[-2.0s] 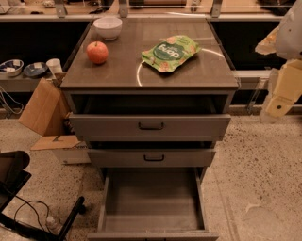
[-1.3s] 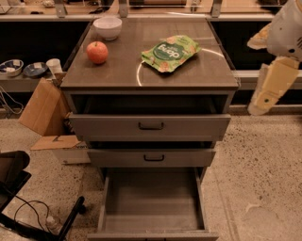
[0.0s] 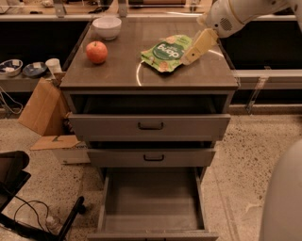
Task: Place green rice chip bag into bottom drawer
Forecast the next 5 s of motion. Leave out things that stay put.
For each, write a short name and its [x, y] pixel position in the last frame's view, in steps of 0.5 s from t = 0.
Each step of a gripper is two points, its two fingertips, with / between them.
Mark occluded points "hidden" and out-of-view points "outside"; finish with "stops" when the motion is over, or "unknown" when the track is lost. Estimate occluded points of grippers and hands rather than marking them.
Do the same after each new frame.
robot gripper with yellow fingers: [183, 63]/[198, 20] [180, 61]/[196, 19] [173, 57]/[192, 19] [168, 52]/[190, 20] [164, 56]/[186, 26] [159, 65]/[182, 35] [159, 68]/[179, 38] [162, 63]/[173, 37] [171, 56]/[173, 37] [201, 37]/[199, 33] [232, 37]/[230, 31]

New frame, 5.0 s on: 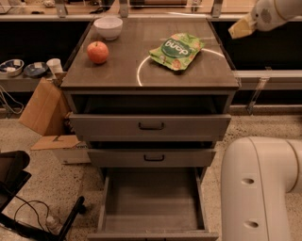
robot gripper with yellow fingers: [232, 37]/[230, 31] [218, 40]/[216, 35] [203, 44]/[203, 40] [192, 48]/[194, 42] [186, 52]/[195, 41] [179, 56]/[196, 39] [177, 70]/[202, 40] [175, 77]/[202, 41] [172, 73]/[201, 39] [170, 70]/[199, 38] [169, 68]/[197, 38]

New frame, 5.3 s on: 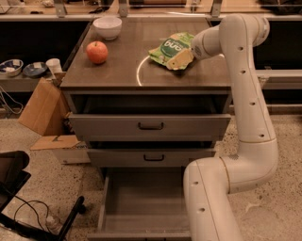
green rice chip bag: [176, 51] [175, 51] [172, 51] [168, 51] [165, 51] [173, 50] [193, 53] [208, 50] [222, 48] [224, 59] [229, 58]
robot gripper with yellow fingers: [168, 66]/[196, 38] [165, 71]/[192, 42] [165, 72]/[186, 47] [165, 71]/[178, 53] [164, 71]/[170, 62] [177, 67]/[180, 60] [202, 59]/[203, 55] [219, 51]/[219, 46] [236, 43]/[235, 38] [239, 53]/[237, 48] [246, 50]/[245, 45]

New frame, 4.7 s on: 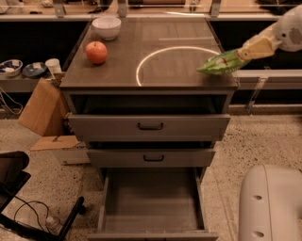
green rice chip bag: [225, 62] [228, 57] [227, 69] [233, 87] [256, 102] [238, 126] [216, 163] [198, 185] [175, 190] [167, 183] [164, 183]
robot gripper with yellow fingers: [239, 56]/[238, 51] [245, 49]/[243, 44] [242, 65]/[241, 60] [249, 85]/[248, 80] [275, 97]/[274, 91] [255, 122]/[254, 117] [229, 156]/[228, 151] [210, 180]/[209, 175] [185, 187]/[185, 183] [176, 181]/[176, 177] [172, 182]/[172, 178]

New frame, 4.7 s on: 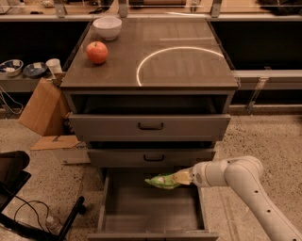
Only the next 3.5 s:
green rice chip bag: [165, 181] [163, 185] [163, 186] [175, 211] [178, 219] stops
robot gripper with yellow fingers: [173, 179]/[173, 176] [171, 183]/[171, 179] [170, 184]/[170, 180] [165, 185]/[174, 179] [162, 187]/[178, 178] [163, 187]/[184, 175] [169, 184]/[191, 170] [185, 186]/[210, 168]

